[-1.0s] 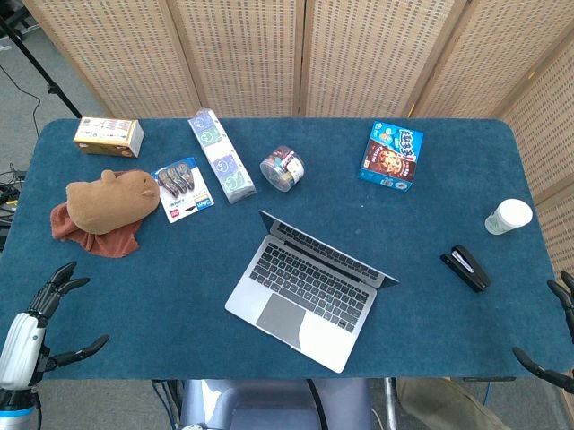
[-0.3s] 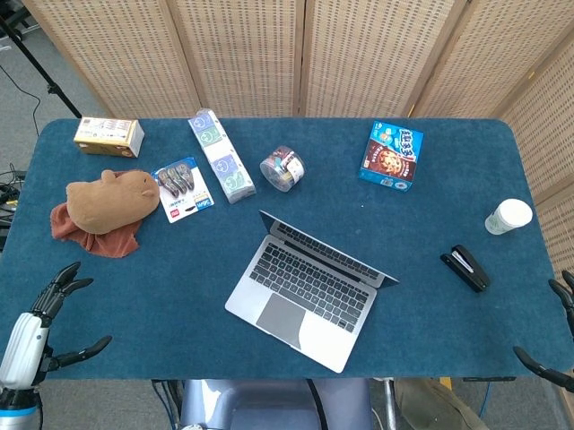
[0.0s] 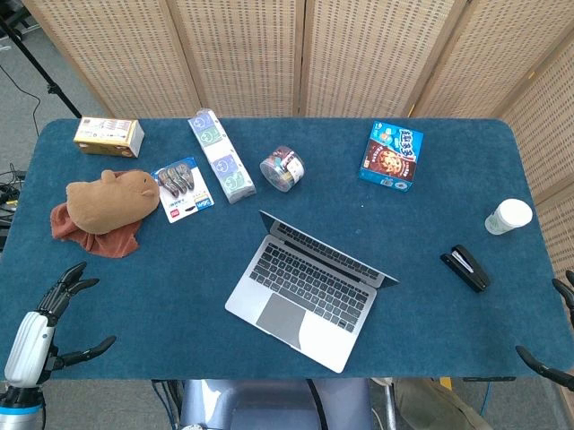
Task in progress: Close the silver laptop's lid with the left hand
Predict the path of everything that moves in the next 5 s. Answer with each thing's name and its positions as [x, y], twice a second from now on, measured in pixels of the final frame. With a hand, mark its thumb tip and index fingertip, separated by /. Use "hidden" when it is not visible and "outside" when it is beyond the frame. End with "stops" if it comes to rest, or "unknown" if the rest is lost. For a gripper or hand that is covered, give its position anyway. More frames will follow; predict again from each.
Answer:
left robot hand: [116, 338]/[99, 280] [137, 324]/[130, 267] [167, 305]/[181, 247] [213, 292]/[237, 236] [246, 279]/[281, 227] [279, 288]/[320, 243] [287, 291]/[333, 250] [286, 294]/[334, 257] [284, 305]/[331, 267] [277, 322]/[326, 281] [267, 347]/[317, 306]
right robot hand: [517, 347]/[553, 280] [526, 351]/[566, 286] [537, 354]/[572, 290] [552, 356]/[572, 295] [571, 363]/[572, 303] outside outside outside outside outside outside

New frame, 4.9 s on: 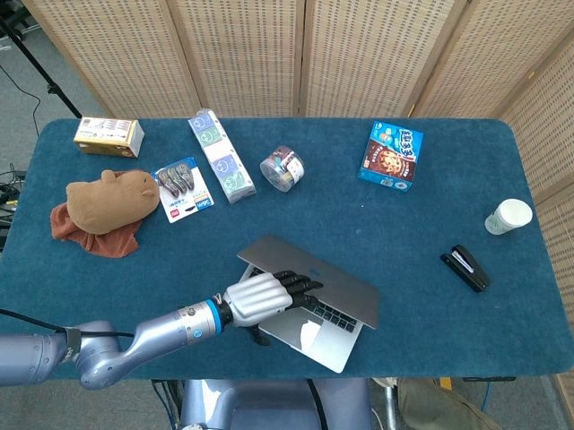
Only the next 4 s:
left robot hand: [268, 343]/[318, 302] [260, 362]/[313, 324] [254, 380]/[307, 344] [250, 390]/[300, 356] [248, 389]/[296, 353] [247, 340]/[293, 297] [189, 317]/[209, 260] [131, 325]/[126, 265] [105, 337]/[89, 278]
right robot hand: outside outside outside outside outside outside [567, 363]/[572, 300] [551, 356]/[572, 293] [531, 350]/[569, 284]
human hand: outside outside outside outside outside outside outside [369, 428]/[357, 425] [345, 414]/[334, 404]

